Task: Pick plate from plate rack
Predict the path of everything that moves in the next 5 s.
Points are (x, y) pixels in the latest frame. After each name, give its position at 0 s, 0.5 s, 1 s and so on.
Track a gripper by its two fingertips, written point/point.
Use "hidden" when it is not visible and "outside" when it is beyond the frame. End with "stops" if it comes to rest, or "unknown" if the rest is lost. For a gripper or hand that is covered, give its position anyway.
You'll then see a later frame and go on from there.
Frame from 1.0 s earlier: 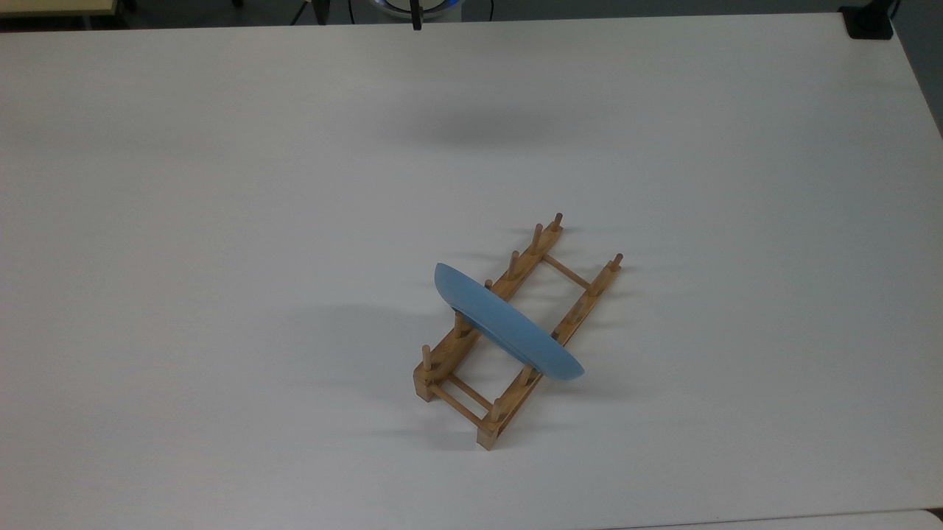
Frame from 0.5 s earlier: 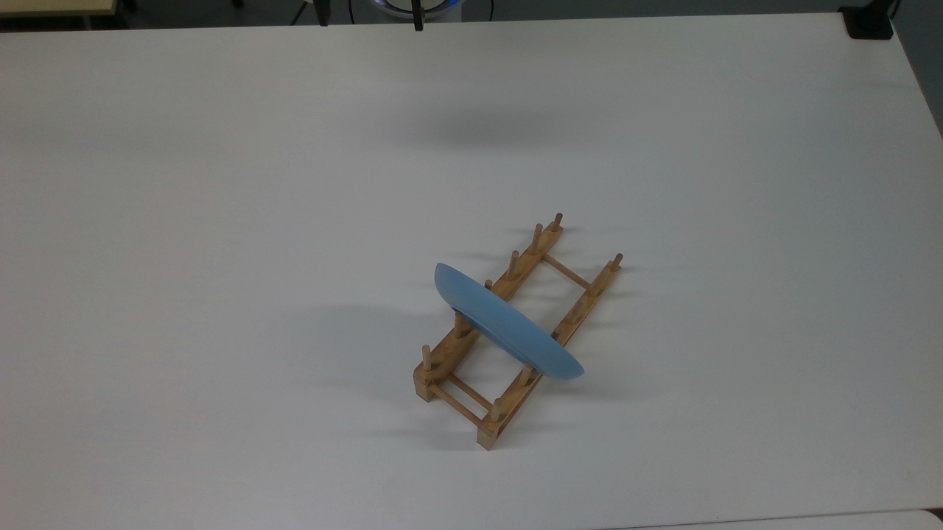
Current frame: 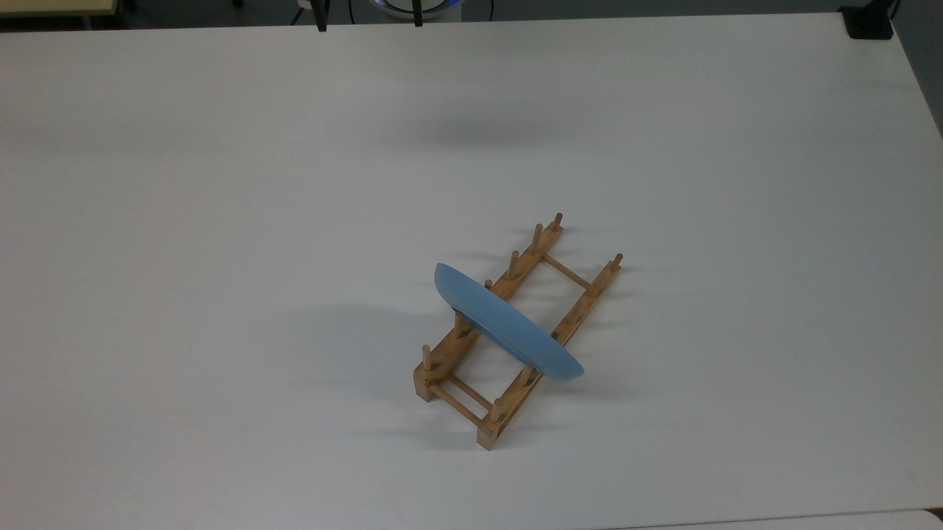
blue plate: (507, 322) (507, 322) (507, 322) (507, 322) (507, 322) (507, 322) (523, 347) (522, 317) (457, 234) (366, 121) (328, 128)
wooden plate rack: (519, 330) (519, 330) (519, 330) (519, 330) (519, 330) (519, 330) (541, 355) (554, 358) stops
gripper: (326, 27)/(414, 22) (307, 85)/(399, 79) (317, 162)/(414, 159) (391, 248)/(480, 253) (416, 280)/(497, 285) (437, 293)/(478, 297) (455, 296)/(465, 297) (449, 268)/(456, 269) (383, 190)/(390, 190) (281, 100)/(287, 99) (253, 125)/(258, 123)

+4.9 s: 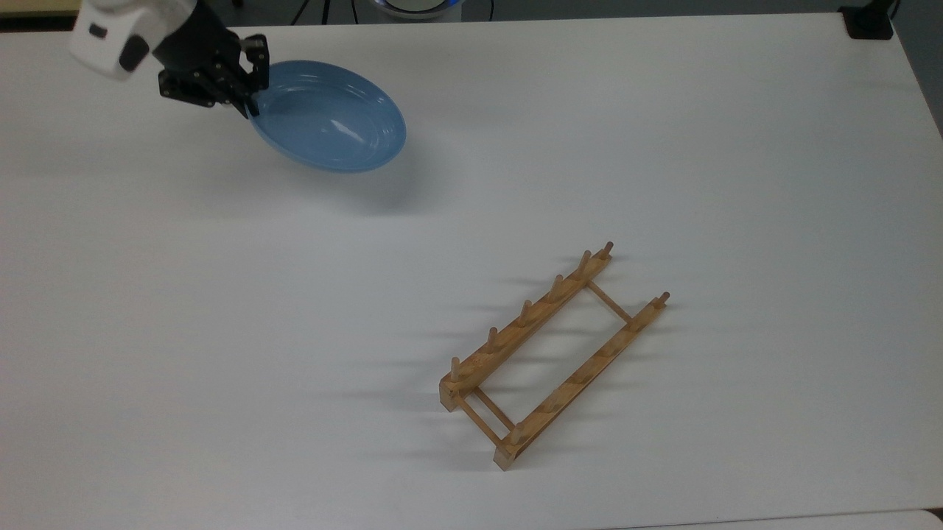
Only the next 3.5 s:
blue plate: (327, 116) (331, 165) (337, 172) stops
gripper: (252, 113)/(257, 111) (264, 159)/(268, 157) (261, 168)/(282, 162) (217, 143)/(281, 131) (266, 23)/(340, 29) outside (294, 17)/(379, 25) (300, 32)/(384, 40)

